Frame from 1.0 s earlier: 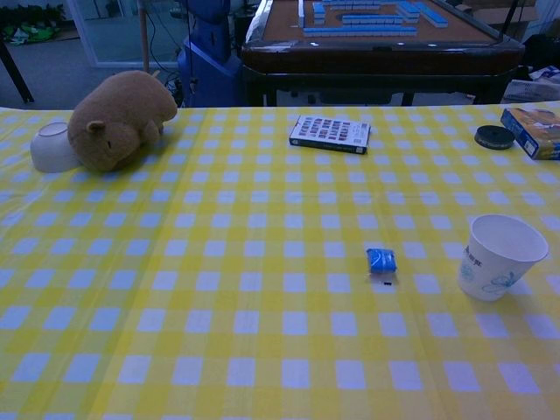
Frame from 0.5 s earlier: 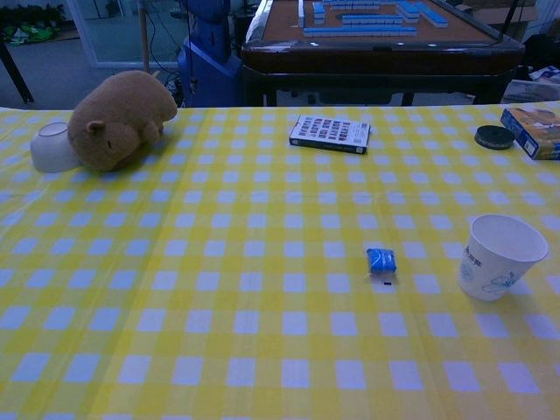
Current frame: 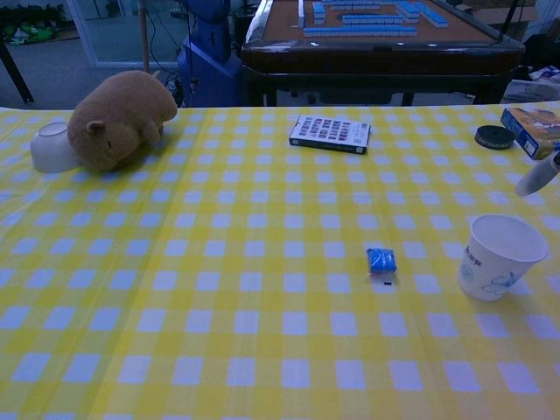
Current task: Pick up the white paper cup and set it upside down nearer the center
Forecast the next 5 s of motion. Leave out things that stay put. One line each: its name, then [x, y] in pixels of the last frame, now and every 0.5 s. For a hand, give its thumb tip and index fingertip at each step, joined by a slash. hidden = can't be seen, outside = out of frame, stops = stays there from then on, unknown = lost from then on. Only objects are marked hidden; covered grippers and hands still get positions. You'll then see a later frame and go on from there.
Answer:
white paper cup: [500, 257] [500, 257] [501, 258] [507, 260] [514, 242] [511, 234] [493, 233] [482, 225] [480, 224] [484, 227] [486, 230]
robot hand: [558, 267]/[519, 192] [546, 276]/[463, 203] [529, 279]/[462, 215] [515, 276]/[495, 239] [528, 252]/[522, 215] [533, 241]/[498, 205] [549, 228]/[502, 163] [524, 226]/[475, 169] [501, 231]/[455, 181] [490, 245]/[446, 199] [482, 255]/[449, 218]

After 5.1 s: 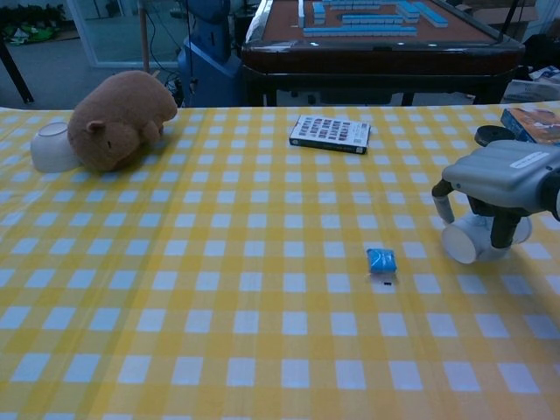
white paper cup: [487, 230] [472, 220] [436, 216] [405, 221] [373, 234] [370, 241] [378, 246] stops
robot hand: [479, 256]/[450, 221] [460, 241]/[439, 204] [429, 225]/[416, 185] [408, 215]/[400, 179] [378, 228]/[372, 193] [374, 235]/[366, 200] [383, 239]/[360, 197] [404, 241]/[370, 179] [461, 247]/[427, 169] [558, 249]/[554, 168] outside

